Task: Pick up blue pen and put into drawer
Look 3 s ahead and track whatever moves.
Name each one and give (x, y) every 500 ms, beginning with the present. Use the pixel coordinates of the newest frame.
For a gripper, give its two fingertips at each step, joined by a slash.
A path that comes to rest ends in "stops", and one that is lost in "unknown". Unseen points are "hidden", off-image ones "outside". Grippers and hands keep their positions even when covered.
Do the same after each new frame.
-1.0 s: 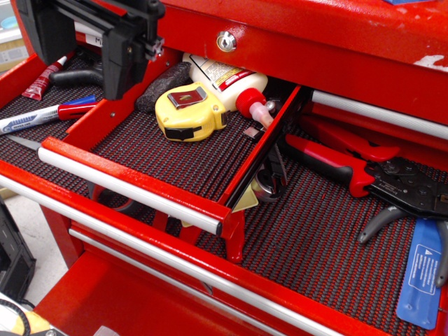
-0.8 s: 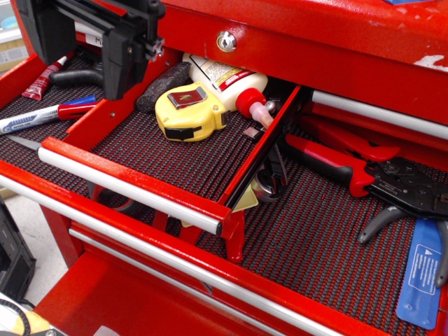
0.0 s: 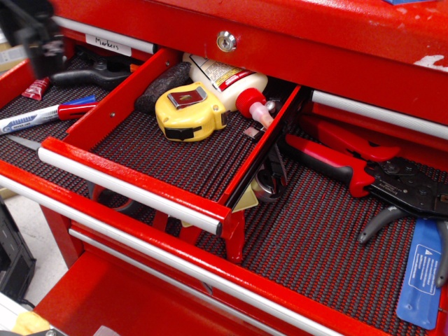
blue-capped marker pen: (43, 116) (43, 116) (43, 116) (43, 117) (38, 128) (55, 56) (141, 69)
red-handled tool: (87, 109) (87, 109) (87, 109) (87, 109) (85, 104) (93, 95) (95, 93)
black robot gripper: (48, 76)/(17, 46) (32, 95)/(12, 66) (31, 131)/(16, 99) (31, 137)/(22, 113) (41, 140)/(35, 125) (45, 73)/(40, 58) (141, 85)/(132, 71)

